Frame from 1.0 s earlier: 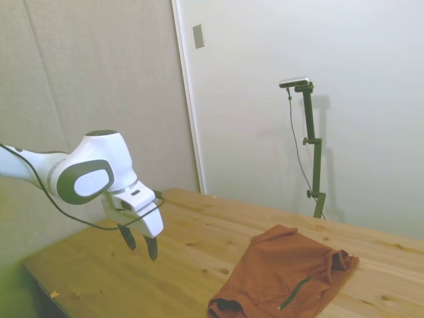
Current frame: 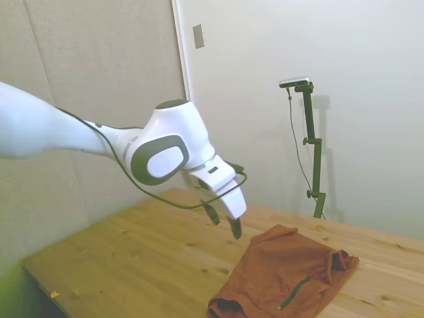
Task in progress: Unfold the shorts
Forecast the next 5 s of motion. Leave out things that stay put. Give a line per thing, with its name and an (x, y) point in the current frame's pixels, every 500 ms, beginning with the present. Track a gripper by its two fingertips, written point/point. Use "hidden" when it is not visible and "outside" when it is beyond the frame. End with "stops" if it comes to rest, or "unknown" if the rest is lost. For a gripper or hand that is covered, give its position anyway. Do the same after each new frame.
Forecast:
rust-orange shorts: (280, 277) (280, 277) (280, 277) (280, 277) (280, 277) (280, 277) (280, 276) (281, 273) (278, 269) (272, 266) (269, 266)
gripper: (245, 235)/(225, 222) (296, 231)/(276, 215) (355, 260)/(334, 236) (347, 272)/(329, 247) (341, 268)/(325, 248) (335, 262)/(327, 251) (330, 254)/(328, 253) (288, 225)/(288, 225) (254, 206)/(254, 206) (216, 213)/(216, 213) (212, 218)/(211, 217)

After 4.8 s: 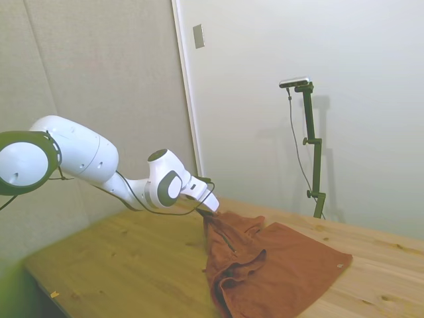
rust-orange shorts: (269, 266) (269, 266) (269, 266) (269, 266) (269, 266) (269, 266) (269, 266) (268, 266) (267, 265) (260, 264) (242, 263)
gripper: (211, 218)/(211, 218) (213, 210)/(209, 209) (234, 201)/(224, 199) (269, 226)/(250, 224) (276, 248)/(250, 243) (269, 255)/(243, 249) (266, 257)/(245, 252) (259, 254)/(251, 252) (247, 245)/(247, 245) (193, 241)/(193, 241) (158, 262)/(158, 262)

